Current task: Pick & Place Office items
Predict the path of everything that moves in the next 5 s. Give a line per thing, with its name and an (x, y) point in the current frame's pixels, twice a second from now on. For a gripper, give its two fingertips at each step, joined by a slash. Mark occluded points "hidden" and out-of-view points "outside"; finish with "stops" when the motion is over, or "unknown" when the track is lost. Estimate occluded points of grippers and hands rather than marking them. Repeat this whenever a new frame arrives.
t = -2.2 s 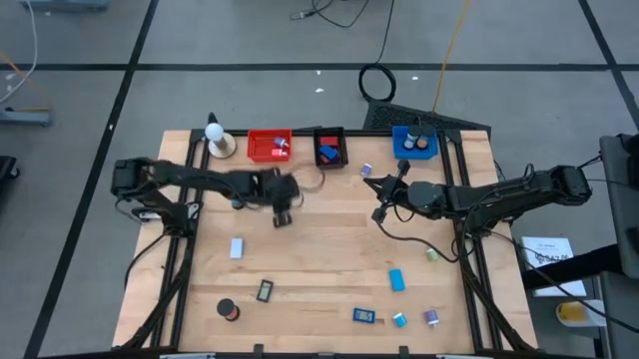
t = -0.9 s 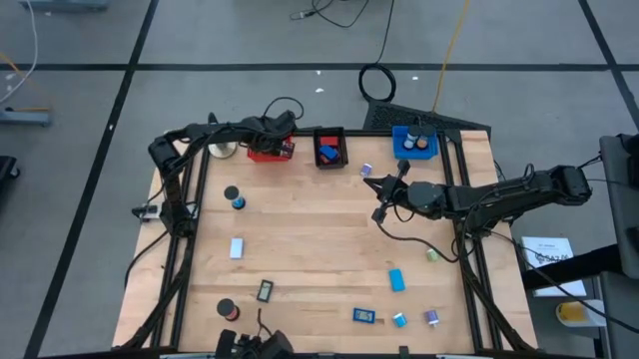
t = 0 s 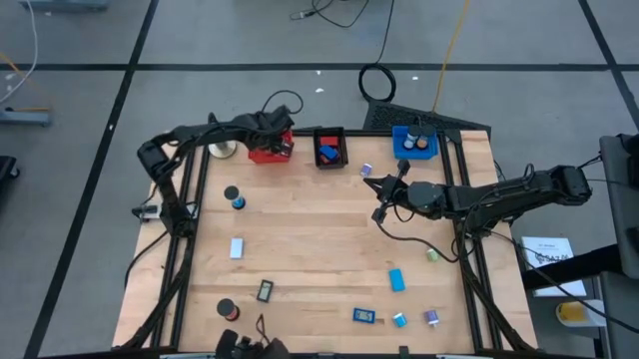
robot's left gripper: (265, 142)/(273, 145) (306, 177)/(306, 178) (310, 210)/(310, 211) (306, 219)/(306, 220) stops
robot's right gripper: (365, 179)/(365, 179) (365, 177)/(365, 176) (362, 187)/(362, 187) (375, 211)/(375, 211) (392, 241)/(392, 241) (401, 266)/(402, 266) (396, 283)/(407, 271) (397, 283)/(407, 272) (392, 276)/(398, 268) (361, 237)/(363, 228) (354, 232)/(355, 220)

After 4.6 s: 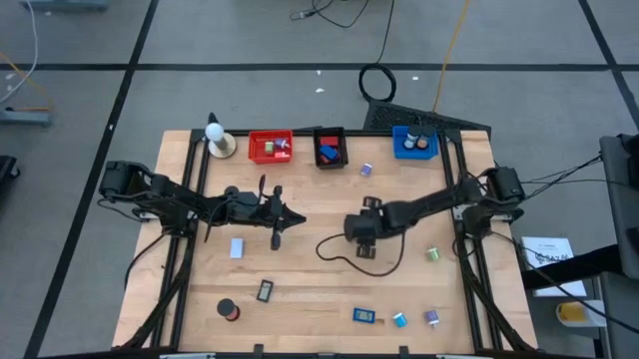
teal eraser: hidden hidden (348, 225) (348, 225) (348, 225) (348, 225) (348, 225) (348, 198) (347, 172) (346, 145) (338, 143)
robot's right gripper: (357, 234)/(359, 225) (353, 233)/(354, 220) (354, 224)/(356, 215) (354, 216)/(354, 215) (355, 221)/(358, 213) (353, 231)/(358, 214) (351, 232)/(355, 219) (352, 229)/(355, 221) (352, 187)/(358, 182) (346, 152)/(354, 147) (331, 146)/(337, 140)

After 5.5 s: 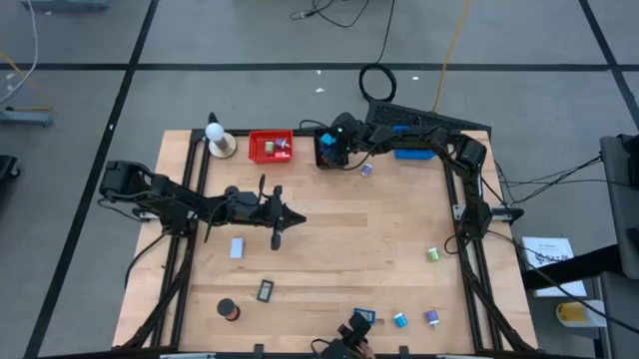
robot's left gripper: (306, 219)/(306, 221) (306, 219)/(306, 221) (306, 219)/(306, 221) (306, 219)/(306, 221) (306, 218)/(306, 220) (309, 220)/(309, 222) (318, 226)/(319, 227) stops
robot's right gripper: (330, 145)/(336, 139) (329, 146)/(337, 138) (331, 148)/(335, 143) (355, 178)/(355, 177) (368, 182)/(368, 182) (368, 187)/(368, 187) (373, 174)/(375, 172) (356, 166)/(369, 161) (358, 167)/(372, 164) (362, 172)/(372, 169) (363, 173)/(370, 170)

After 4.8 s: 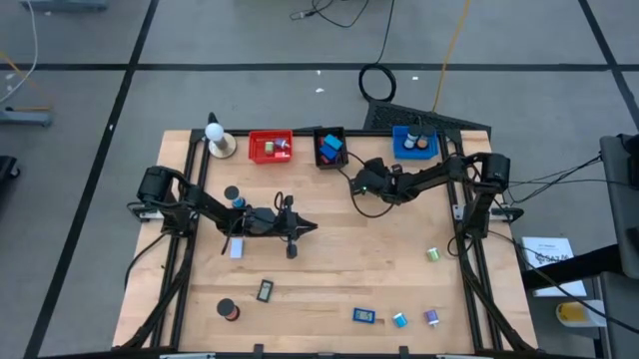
purple thread spool: hidden (354, 185) (308, 195) (305, 198) (303, 199) stops
robot's left gripper: (317, 226)/(318, 227) (309, 221)/(310, 223) (289, 207)/(289, 209) (289, 206)/(289, 208) (289, 207)/(290, 209) (299, 201)/(302, 204) (302, 192)/(318, 204) (294, 189)/(308, 198) (297, 193)/(313, 203) (286, 191)/(301, 201) (288, 191)/(300, 198)
robot's right gripper: (363, 172)/(370, 170) (351, 192)/(356, 188) (306, 201)/(311, 196) (301, 205)/(308, 197) (324, 207)/(331, 195) (359, 189)/(360, 188) stops

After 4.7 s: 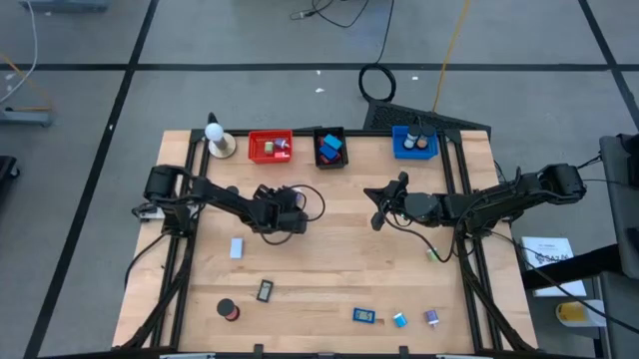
purple thread spool: (300, 199) (299, 197) (298, 196) hidden hidden hidden hidden hidden hidden (259, 155) (259, 155)
robot's left gripper: (283, 191)/(295, 200) (290, 190)/(303, 197) (292, 190)/(304, 198) (292, 190)/(298, 195) (267, 166)/(274, 170) (257, 146)/(264, 149) (256, 149)/(263, 152) (254, 148)/(264, 152) (254, 147)/(261, 152) (287, 192)/(288, 193) (297, 220)/(297, 222)
robot's right gripper: (364, 189)/(364, 189) (363, 191)/(363, 191) (363, 191)/(363, 191) (363, 191)/(363, 191) (364, 192)/(364, 192) (364, 192)/(364, 192) (364, 192)/(364, 192) (364, 192)/(364, 192) (364, 192)/(364, 192) (364, 186)/(365, 186) (365, 210)/(365, 210)

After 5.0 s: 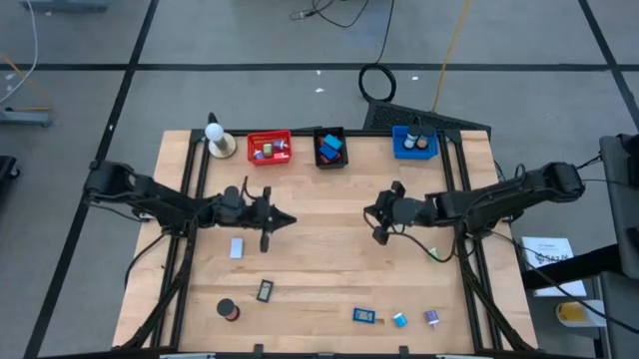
green thread spool: (432, 254) (432, 254) hidden hidden hidden hidden hidden hidden hidden hidden (335, 211)
robot's left gripper: (297, 220)/(297, 222) (296, 224)/(296, 225) (296, 223)/(296, 224) (296, 224)/(296, 226) (296, 224)/(296, 225) (296, 224)/(296, 225) (296, 224)/(296, 225) (296, 223)/(296, 225) (296, 224)/(296, 225) (292, 211)/(292, 213) (284, 205)/(285, 207)
robot's right gripper: (365, 210)/(365, 210) (387, 232)/(387, 232) (420, 259)/(420, 259) (433, 259)/(441, 254) (432, 258)/(441, 253) (429, 258)/(436, 254) (426, 252)/(436, 247) (421, 250)/(431, 245) (420, 246)/(427, 242) (380, 236)/(385, 231) (321, 215)/(324, 208)

